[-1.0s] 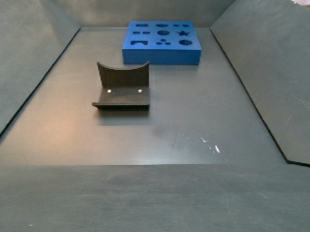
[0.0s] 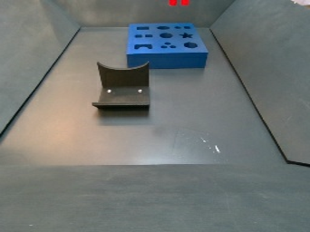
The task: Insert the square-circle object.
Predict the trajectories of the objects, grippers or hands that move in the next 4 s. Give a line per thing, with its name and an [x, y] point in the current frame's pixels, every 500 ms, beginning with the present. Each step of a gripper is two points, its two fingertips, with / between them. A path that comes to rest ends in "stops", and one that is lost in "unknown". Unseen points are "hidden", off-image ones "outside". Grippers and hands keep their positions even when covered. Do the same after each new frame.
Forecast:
red two-pronged square-circle peg: [179, 0] [178, 2] [179, 7] [183, 10] [185, 12] [185, 13] [183, 18] [183, 22] [183, 25]
robot gripper: outside outside [171, 4]/[191, 4] [174, 7]/[193, 7] [176, 9]/[195, 8] [176, 11]/[195, 10] [174, 16]/[193, 16] [174, 21]/[193, 20] [174, 24]/[193, 24]

